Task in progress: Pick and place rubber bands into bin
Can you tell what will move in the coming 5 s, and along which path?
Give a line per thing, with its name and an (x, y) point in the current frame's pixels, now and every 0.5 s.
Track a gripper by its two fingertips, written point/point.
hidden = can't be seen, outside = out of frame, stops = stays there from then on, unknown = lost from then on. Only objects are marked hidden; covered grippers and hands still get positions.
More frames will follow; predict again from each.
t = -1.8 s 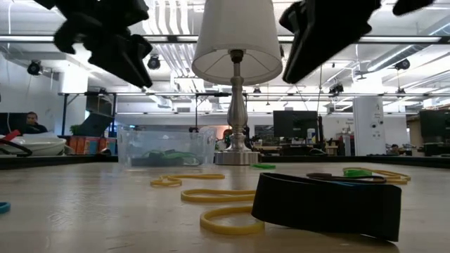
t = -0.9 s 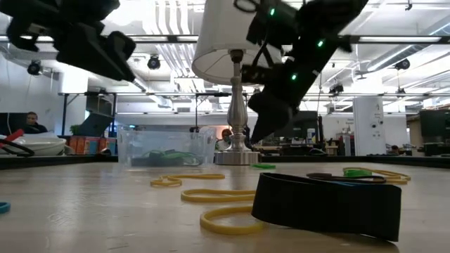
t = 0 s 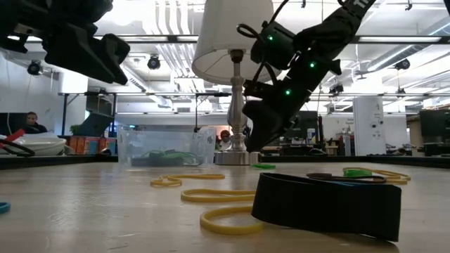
green rubber band: (264, 166) (264, 166) (264, 166) (264, 166) (265, 167) (266, 167) (259, 162) (247, 124) (212, 72) (180, 86) (180, 129)
robot's left gripper: (125, 81)/(115, 80) (125, 80)/(116, 79) (125, 80)/(116, 79) (125, 80)/(116, 79) (126, 84)/(116, 84) (127, 83)/(118, 82) (127, 83)/(118, 82) (127, 83)/(118, 82) (127, 83)/(118, 82) (125, 89)/(117, 89) (122, 94)/(116, 95)
robot's right gripper: (248, 152)/(254, 150) (249, 162)/(255, 160) (251, 163)/(257, 162) (254, 168)/(259, 167) (258, 172)/(262, 171) (261, 173)/(261, 173) (250, 159)/(250, 159) (235, 116)/(235, 116) (199, 52)/(199, 52) (167, 81)/(167, 81) (173, 122)/(173, 122)

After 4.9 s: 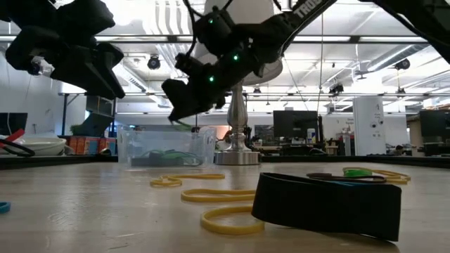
green rubber band: (181, 126) (174, 141) (169, 151) stops
robot's left gripper: (122, 94)/(115, 95) (122, 94)/(116, 95) (122, 94)/(116, 95) (124, 93)/(117, 93) (127, 89)/(120, 89) (127, 89)/(120, 89) (126, 90)/(120, 90) (95, 98)/(79, 97) outside outside outside
robot's right gripper: (170, 119)/(170, 119) (174, 124)/(175, 124) (170, 125)/(177, 123) (183, 93)/(187, 91) (263, 102)/(260, 101) (313, 148)/(308, 145) (321, 168)/(316, 165) (317, 162)/(313, 161) (322, 166)/(318, 164) stops

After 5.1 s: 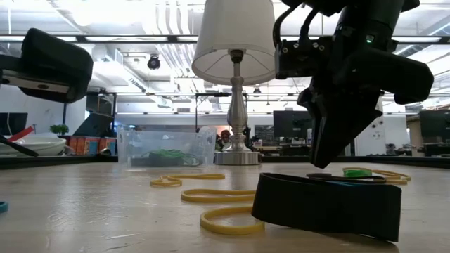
blue rubber band: (1, 207) (0, 223) (8, 227) (56, 177) (131, 113) (147, 83) (153, 110) (159, 124) (158, 129) (159, 135) (159, 136)
robot's left gripper: outside outside outside (73, 134)/(73, 134) (140, 61)/(140, 61) (150, 50)/(150, 50) (158, 82)/(158, 82) (159, 98)/(159, 98) (160, 100)/(160, 100) (161, 110)/(161, 110) (161, 112)/(161, 112)

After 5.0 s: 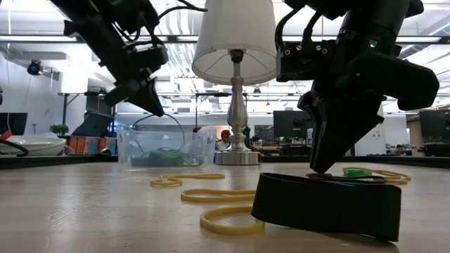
blue rubber band: (159, 136) (160, 145) (161, 154) stops
thin black rubber band: (347, 179) (347, 179) (347, 179) (346, 178) (346, 178) (345, 177) (347, 177) (318, 157) (276, 134) (233, 112) (189, 89)
robot's left gripper: (161, 112)/(161, 112) (160, 114)/(160, 114) (161, 112)/(159, 115) (160, 113)/(160, 115) (155, 118)/(155, 121) (156, 65)/(155, 65) outside (37, 13)/(13, 12) (100, 48)/(87, 54) (110, 119)/(100, 130) (122, 116)/(113, 127)
robot's right gripper: (319, 171)/(316, 170) (319, 171)/(316, 170) (319, 171)/(316, 170) (325, 177)/(323, 175) (327, 175)/(325, 173) (328, 181)/(326, 179) (332, 184)/(331, 183) (297, 147)/(297, 147) (226, 57)/(226, 57) (187, 35)/(188, 35) (185, 57)/(185, 57)

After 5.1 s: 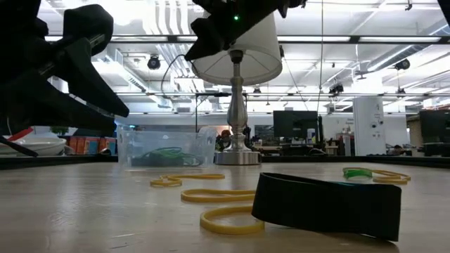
thin black rubber band: (181, 84) (179, 97) (182, 113) (181, 126) (172, 139) (169, 153) stops
robot's left gripper: (123, 117)/(114, 127) (125, 117)/(116, 127) (125, 117)/(116, 127) (125, 117)/(116, 127) (124, 117)/(115, 127) (124, 118)/(115, 127) (128, 135)/(118, 144) (163, 149)/(154, 154) (159, 157)/(149, 161) (176, 191)/(168, 196) (154, 204)/(146, 207)
robot's right gripper: (186, 60)/(186, 60) (185, 63)/(185, 63) (186, 88)/(186, 88) (183, 105)/(184, 105) (184, 120)/(184, 120) (177, 121)/(181, 118) (177, 106)/(180, 101) (229, 60)/(229, 59) (256, 33)/(253, 34) (268, 19)/(264, 21) (268, 19)/(265, 21)

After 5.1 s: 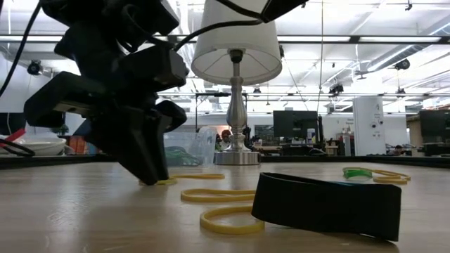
yellow rubber band: (181, 179) (180, 179) (181, 161) (181, 139) (175, 103) (167, 85) (158, 114) (160, 140) (162, 154) stops
robot's left gripper: (147, 207)/(139, 211) (123, 217)/(123, 217) (143, 164)/(143, 164) (158, 107)/(158, 107) (164, 68)/(164, 68) (158, 45)/(158, 45) (154, 81)/(154, 81) (156, 93)/(156, 93) (159, 98)/(159, 102) (153, 96)/(149, 99) (132, 62)/(124, 63)
robot's right gripper: (268, 19)/(265, 21) (268, 19)/(265, 21) (268, 19)/(265, 21) (268, 20)/(265, 21) (267, 19)/(264, 21) (267, 19)/(264, 21) (267, 20)/(264, 21) (265, 19)/(263, 20) (269, 25)/(266, 27) (303, 88)/(300, 89) (304, 141)/(300, 141)

